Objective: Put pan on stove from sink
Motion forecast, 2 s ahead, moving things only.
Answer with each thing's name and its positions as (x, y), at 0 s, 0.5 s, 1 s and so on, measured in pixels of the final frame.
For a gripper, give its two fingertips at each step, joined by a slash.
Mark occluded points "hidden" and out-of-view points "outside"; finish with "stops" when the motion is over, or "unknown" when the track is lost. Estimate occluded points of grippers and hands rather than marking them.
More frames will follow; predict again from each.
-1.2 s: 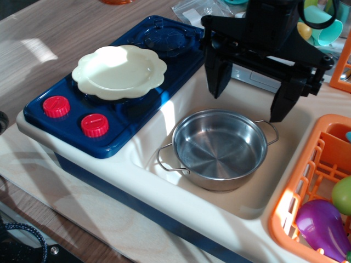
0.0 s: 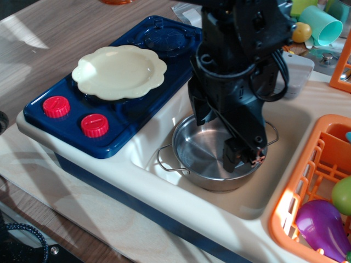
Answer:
steel pan with two handles: (219, 149) (219, 149) (219, 149) (214, 151) (207, 121)
black robot gripper: (200, 125)/(228, 172) (196, 148)/(222, 194) (200, 173)/(222, 208) (216, 187)/(223, 200) (224, 161)/(229, 168)

